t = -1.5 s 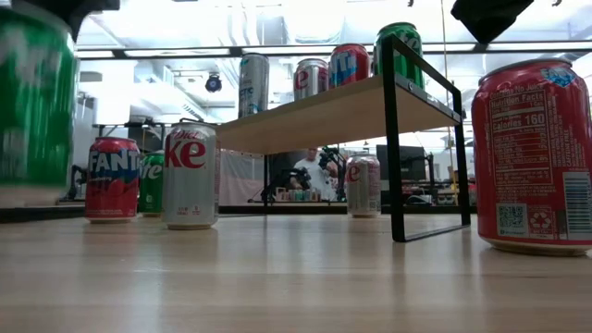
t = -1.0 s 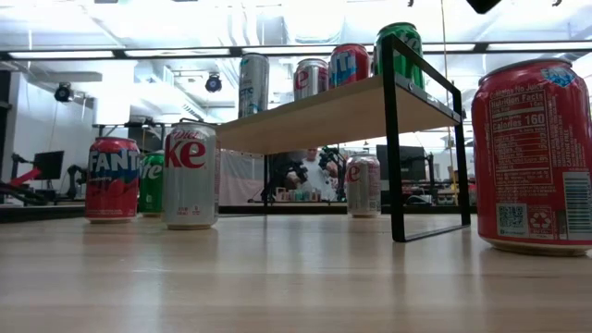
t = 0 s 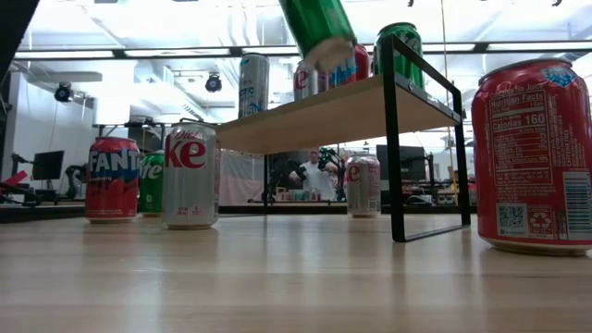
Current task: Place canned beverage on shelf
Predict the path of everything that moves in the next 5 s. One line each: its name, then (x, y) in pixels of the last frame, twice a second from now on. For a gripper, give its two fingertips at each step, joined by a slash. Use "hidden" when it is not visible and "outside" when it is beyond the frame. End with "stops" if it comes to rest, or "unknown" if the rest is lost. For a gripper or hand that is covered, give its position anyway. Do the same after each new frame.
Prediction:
green Sprite can: (316, 20) (321, 29) (325, 38) (327, 42) (328, 47) stops
robot's left gripper: (311, 1)/outside (321, 28)/(303, 24) (324, 26)/(308, 23) (326, 26)/(310, 23) (330, 25)/(314, 21) (319, 12)/(303, 6) outside outside outside (292, 7)/outside (299, 19)/(299, 19)

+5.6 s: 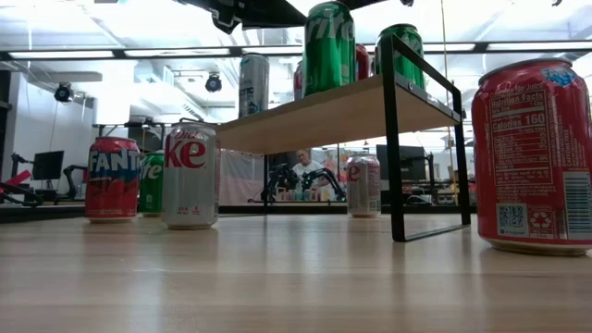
green Sprite can: (329, 50) (339, 47) (343, 46) (346, 46) (351, 44) (356, 43) (357, 43) (357, 43) (360, 43) (364, 43) (367, 43)
robot's left gripper: (300, 19)/(300, 19) (298, 22)/(298, 22) (297, 30)/(297, 30) (307, 43)/(307, 43) (319, 42)/(319, 42) (305, 21)/(305, 21) outside outside stops
robot's right gripper: (335, 12)/(335, 12) (340, 1)/(341, 2) outside outside outside outside outside outside (333, 5)/(334, 6) (337, 8)/(337, 8) (343, 12)/(343, 12)

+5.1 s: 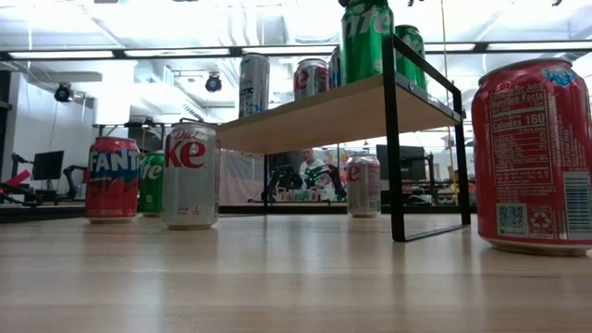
robot's right gripper: (343, 11)/(343, 12) (344, 11)/(344, 12) (347, 6)/(347, 7) outside (395, 21)/(395, 21) (397, 27)/(397, 27) (398, 29)/(399, 29) (400, 29)/(401, 29) (403, 30)/(404, 30) (396, 16)/(396, 16) (367, 0)/(368, 1)

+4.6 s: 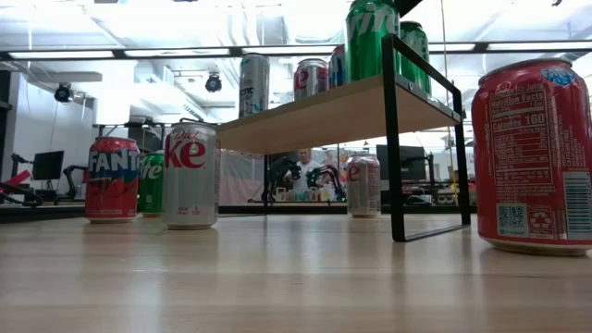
robot's right gripper: (395, 16)/(395, 16) outside (351, 6)/(351, 6) (356, 5)/(356, 5) (358, 0)/(358, 0) outside outside outside outside outside outside

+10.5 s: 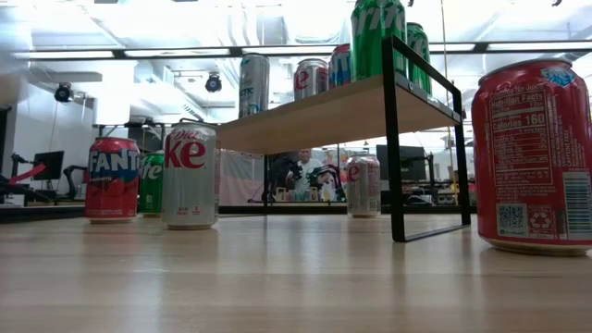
slim silver can: (2, 42) (176, 9) (226, 29) (219, 54) (218, 70) (219, 76) stops
robot's left gripper: outside outside (216, 2)/outside (212, 36)/(221, 25) (214, 56)/(222, 49) (216, 63)/(223, 56) (216, 63)/(224, 56) (220, 62)/(229, 55) (226, 43)/(236, 34) outside outside

